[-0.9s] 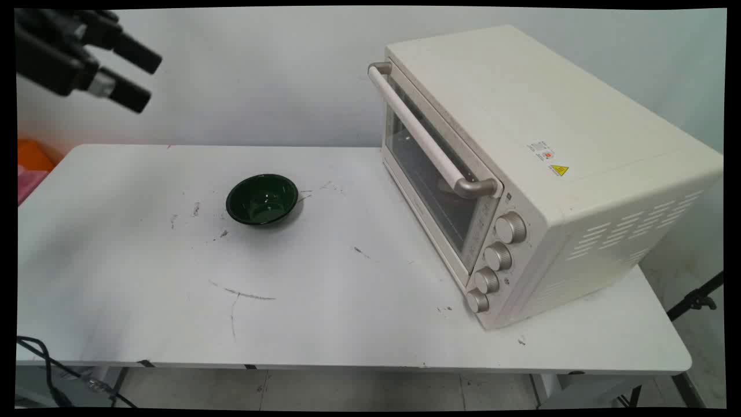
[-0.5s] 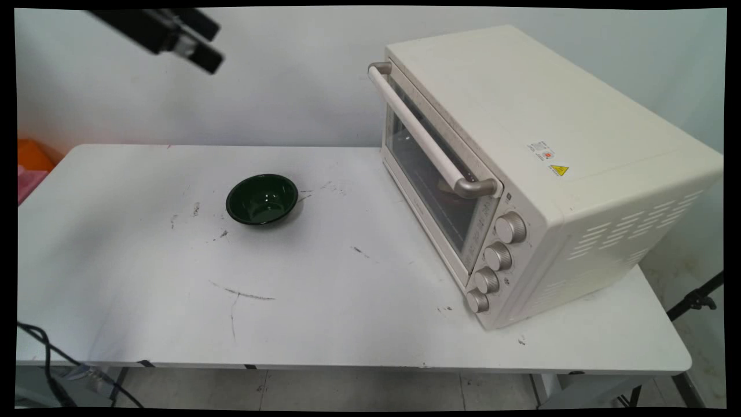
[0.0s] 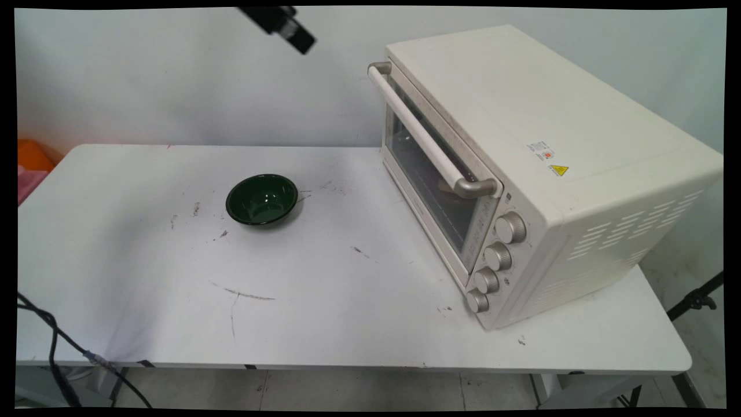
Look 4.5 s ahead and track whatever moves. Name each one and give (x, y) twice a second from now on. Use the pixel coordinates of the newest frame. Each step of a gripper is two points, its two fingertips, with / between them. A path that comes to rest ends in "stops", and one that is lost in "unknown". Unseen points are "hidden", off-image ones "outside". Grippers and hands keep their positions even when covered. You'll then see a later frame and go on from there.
oven door with glass window and handle: (434, 166) (434, 166) (434, 166) (434, 166) (434, 166) (434, 166) (428, 169) (416, 176) (402, 185) (388, 194)
black robot gripper: (308, 47)/(293, 14) (372, 65)/(356, 48) (401, 88)/(389, 75) (414, 100)/(405, 90) (423, 109)/(415, 100) (426, 120)/(419, 111) (418, 130)/(411, 122) (398, 143)/(393, 135) (374, 160)/(369, 151) (349, 176)/(345, 167)

